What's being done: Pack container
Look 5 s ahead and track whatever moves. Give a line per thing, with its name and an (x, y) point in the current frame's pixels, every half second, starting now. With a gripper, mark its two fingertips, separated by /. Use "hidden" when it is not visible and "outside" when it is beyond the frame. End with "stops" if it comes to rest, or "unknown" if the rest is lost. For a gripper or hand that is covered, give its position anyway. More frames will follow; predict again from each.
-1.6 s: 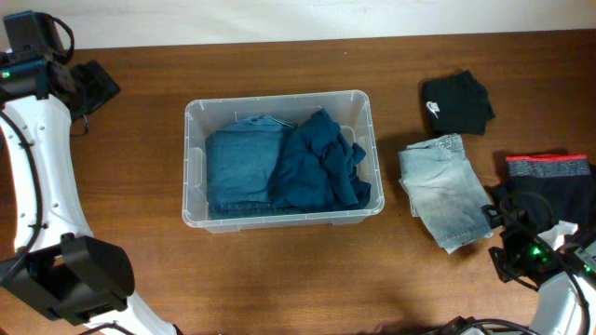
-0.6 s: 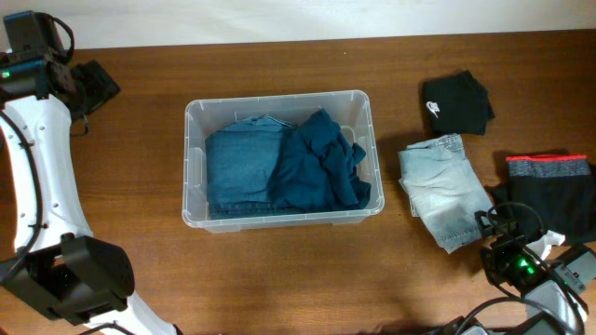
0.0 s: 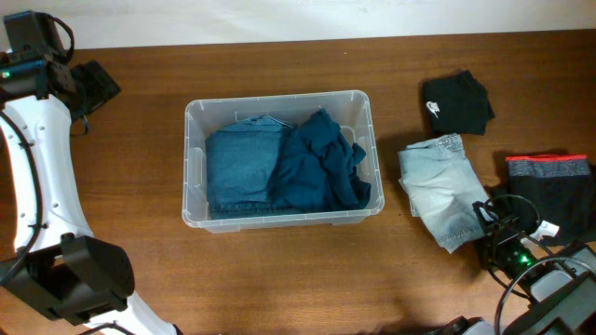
folded light blue denim shorts: (445, 192) (442, 187) (438, 183) (434, 180) (440, 156) (458, 100) (355, 99) (278, 119) (239, 118) (222, 126) (227, 127)
robot's right gripper: (476, 206)/(473, 233) (474, 203)/(470, 231) (463, 206)/(465, 222) (462, 211)/(462, 211) (475, 169)/(475, 170) (505, 93)/(505, 93) (384, 84)/(384, 84) (306, 104)/(306, 105) (265, 100)/(266, 100) (246, 110)/(246, 110) (270, 97)/(277, 103)

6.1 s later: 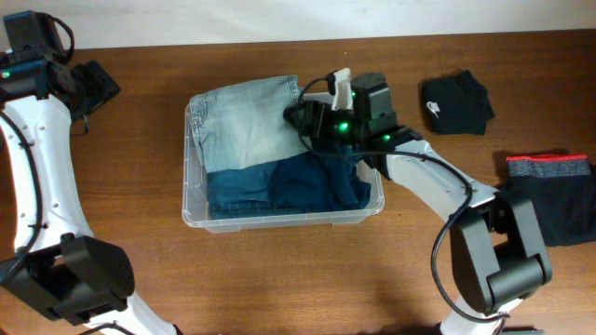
folded light blue denim shorts: (249, 124) (246, 122) (238, 121) (229, 123) (225, 118) (226, 116) (232, 151) (238, 162) (245, 173) (252, 180) (262, 172)
robot's right gripper: (286, 113)/(307, 118) (290, 119)/(290, 119) (267, 101)/(268, 101) (238, 101)/(239, 101) (239, 91)/(239, 92) (236, 85)/(237, 85) (241, 126)/(242, 127) (252, 126)/(252, 126) (238, 121)/(239, 121) (265, 135)/(275, 140) (309, 104)/(321, 111)

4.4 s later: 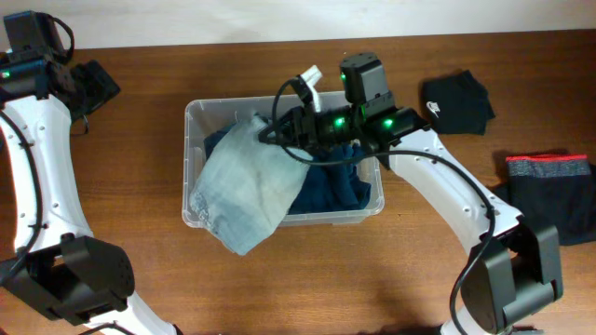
folded light blue denim shorts: (250, 181) (260, 174) (262, 172) (261, 173) (250, 169) (241, 163) (238, 159) (240, 157) stops
robot's right gripper: (261, 137)/(270, 142) (301, 109)/(313, 115) (300, 103)/(309, 104) (259, 160)/(260, 159) (262, 170)/(262, 170) (236, 151)/(236, 151) (240, 146)/(240, 146) (239, 121)/(240, 121) (251, 122)/(251, 122) (253, 124)/(253, 124) (243, 93)/(243, 93)

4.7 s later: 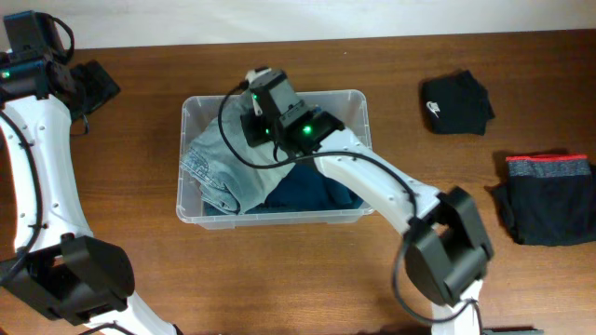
robot's right gripper: (250, 109)/(250, 109) (243, 106)/(243, 106) (241, 120)/(241, 120) (247, 123)/(247, 123) (220, 148)/(220, 148) (222, 177)/(222, 177) (216, 177)/(217, 177) (198, 158)/(198, 158) (198, 169)/(198, 169) (211, 162)/(211, 162) (264, 81)/(264, 81)

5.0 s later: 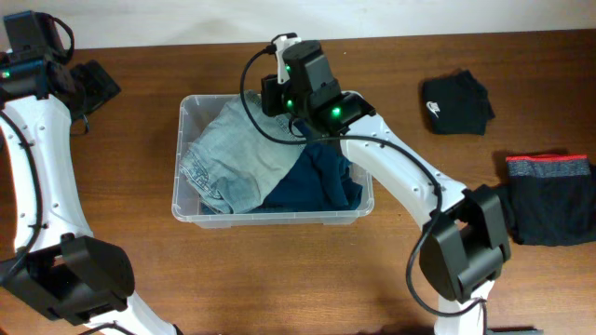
robot's right gripper: (264, 81)/(264, 81) (255, 102)/(255, 102) (263, 110)/(263, 110) (257, 69)/(257, 69) (246, 111)/(246, 111) (247, 121)/(247, 121) (243, 109)/(244, 109) (245, 101)/(245, 101) (251, 117)/(251, 117) (256, 123)/(256, 123) (271, 111)/(271, 110)

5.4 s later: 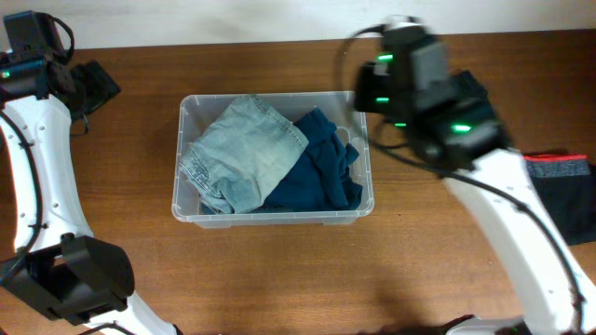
robot's right gripper: (372, 72)/(390, 76) (470, 99)/(511, 133) (539, 115)/(558, 165) (586, 149)/(587, 199) (572, 191)/(562, 236) (587, 218)/(576, 262) (571, 223)/(562, 264) (563, 226)/(554, 265) (566, 223)/(558, 261) (567, 209)/(558, 243) (558, 200)/(554, 236)

